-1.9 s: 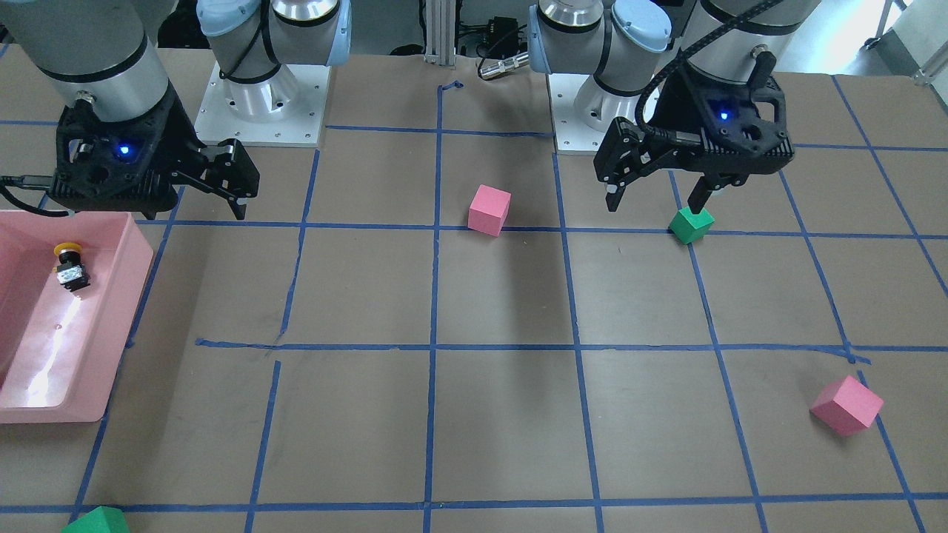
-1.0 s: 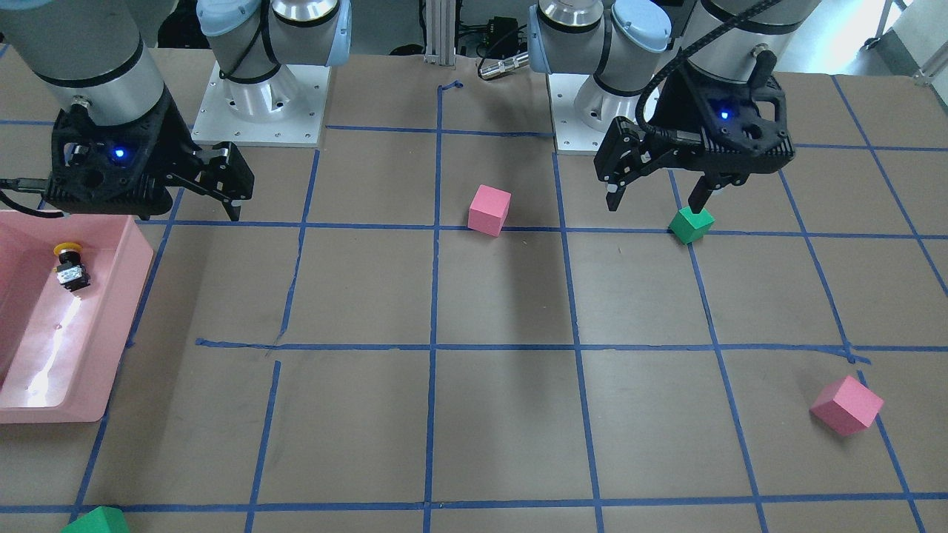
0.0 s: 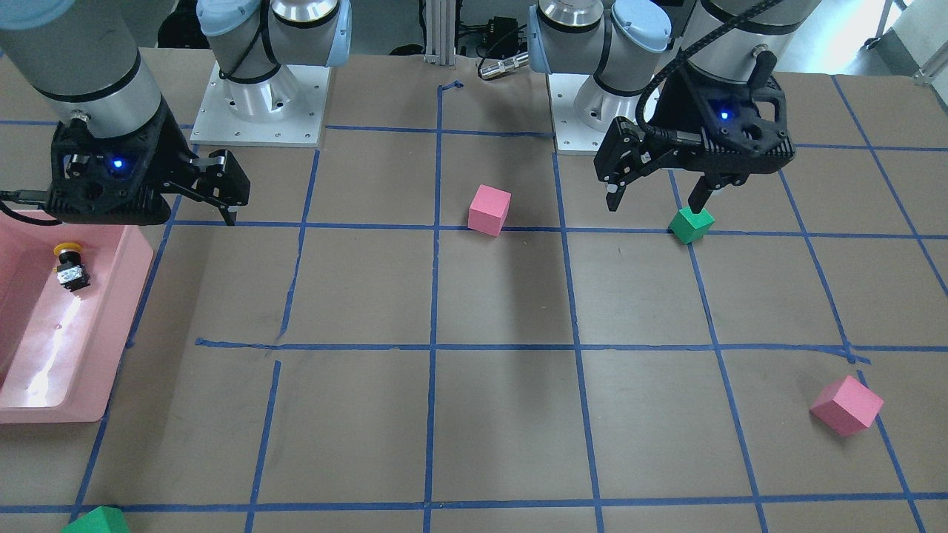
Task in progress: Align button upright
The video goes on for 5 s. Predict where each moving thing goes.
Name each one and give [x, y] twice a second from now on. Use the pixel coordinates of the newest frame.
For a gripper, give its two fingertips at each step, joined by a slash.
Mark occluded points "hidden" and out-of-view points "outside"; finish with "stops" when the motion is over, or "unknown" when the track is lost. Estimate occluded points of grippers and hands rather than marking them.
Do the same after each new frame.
robot's right gripper: [246, 223]/[171, 225] [147, 240]/[73, 247] [94, 262]/[24, 274] [92, 263]/[32, 281] [98, 271]/[41, 292] [118, 270]/[66, 289] [122, 267]/[73, 288] [126, 268]/[78, 289] [113, 270]/[83, 282] [94, 275]/[93, 275] [71, 275]/[71, 275]

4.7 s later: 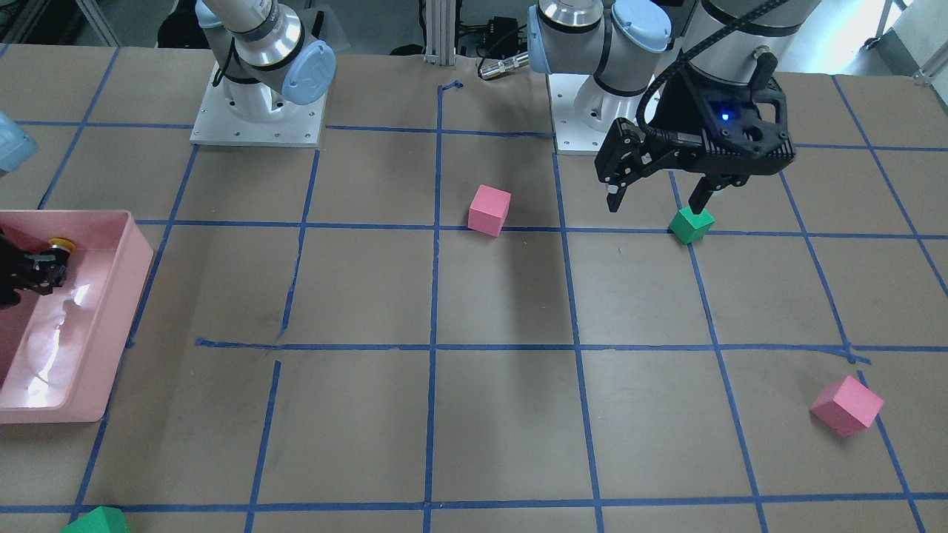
robot's right gripper: [89, 276]/[89, 276] [56, 276]/[56, 276] [35, 282]/[35, 283] [89, 271]/[56, 280] [121, 258]/[69, 272] [132, 255]/[83, 267] [141, 253]/[94, 261] [138, 250]/[89, 256] [126, 252]/[75, 258] stops

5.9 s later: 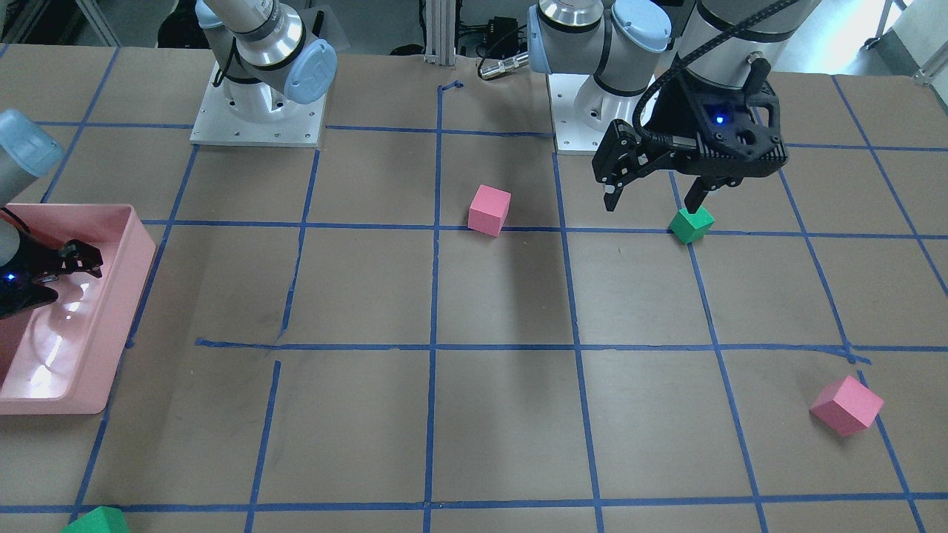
robot's right gripper: [132, 260]/[85, 278] [129, 261]/[81, 280] [125, 276]/[74, 293] [122, 286]/[70, 300] [119, 285]/[66, 299] [112, 269]/[59, 283] [117, 259]/[65, 272] [124, 250]/[74, 262] [126, 246]/[76, 257] stops

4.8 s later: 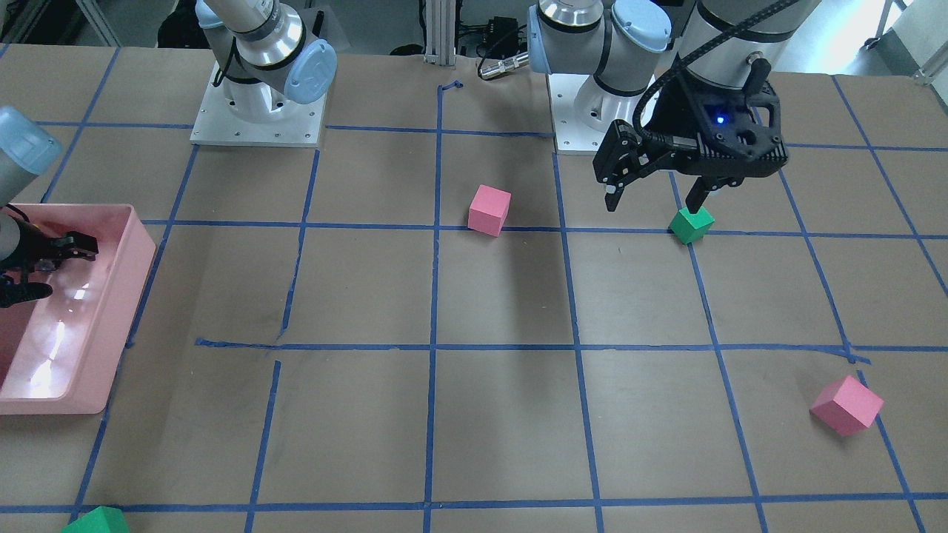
robot's right gripper: [125, 243]/[74, 254] [124, 243]/[74, 254] [119, 246]/[68, 254] [114, 246]/[61, 254] [115, 243]/[62, 251] [108, 241]/[57, 246] [91, 245]/[72, 246] [70, 246]/[70, 246] [67, 251]/[50, 253] [91, 242]/[38, 248] [100, 233]/[46, 236]

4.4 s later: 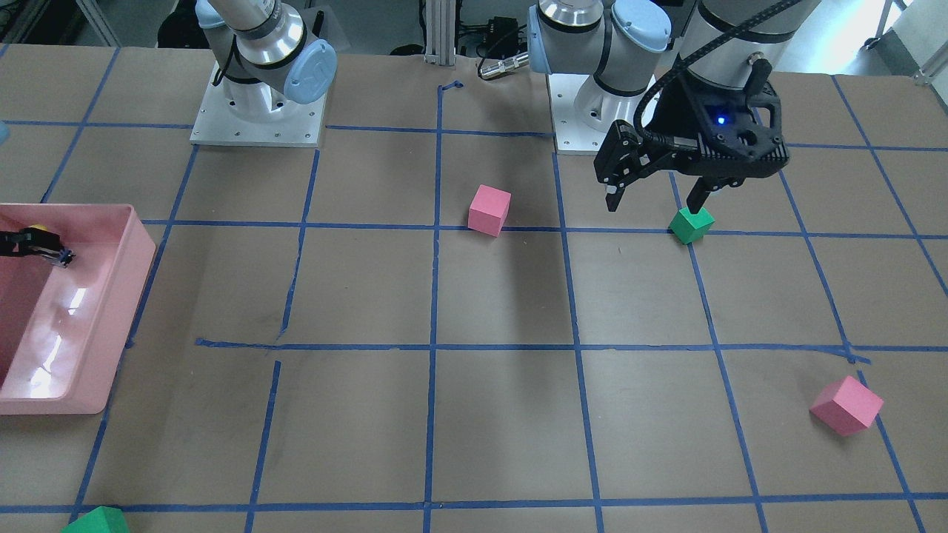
black push button with yellow cap: [49, 246] [49, 246] [49, 247] [49, 247] [45, 248] [42, 250] [40, 250] hidden hidden [164, 425] [273, 437]
robot's right gripper: [87, 245]/[38, 251] [99, 233]/[45, 237] [106, 230]/[53, 232] [100, 225]/[51, 225] [96, 223]/[61, 222] [87, 224]/[63, 223] [67, 242]/[42, 241] [22, 277]/outside [66, 348]/[29, 357] [227, 395]/[194, 410] [337, 403]/[309, 420]

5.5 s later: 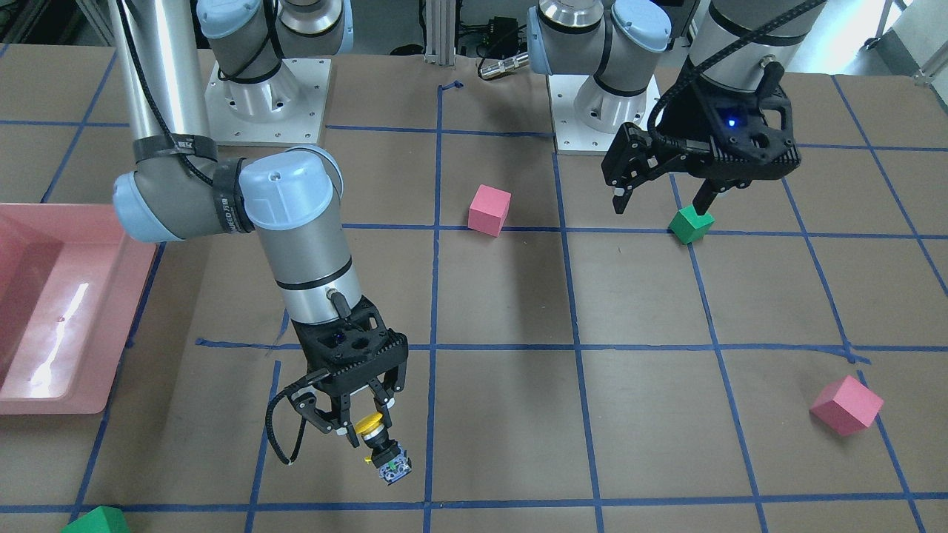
black push button with yellow cap: [382, 449] [398, 442] [414, 435] [428, 429] [432, 428] [436, 427] [441, 424] [446, 420] stops
robot's left gripper: [697, 203]/[622, 205] [697, 203]/[622, 205] [697, 203]/[622, 205] [697, 203]/[621, 205] [697, 203]/[621, 205] [697, 203]/[622, 205] [698, 203]/[623, 205] [698, 203]/[623, 205] [698, 203]/[623, 205] [692, 205]/[618, 208] [645, 222]/[577, 228]
robot's right gripper: [395, 407]/[370, 424] [415, 407]/[390, 420] [427, 395]/[403, 406] [447, 388]/[424, 398] [456, 386]/[434, 395] [458, 385]/[436, 393] [462, 384]/[439, 391] [469, 380]/[441, 388] [482, 370]/[437, 381] [471, 349]/[414, 359] [392, 344]/[330, 352]

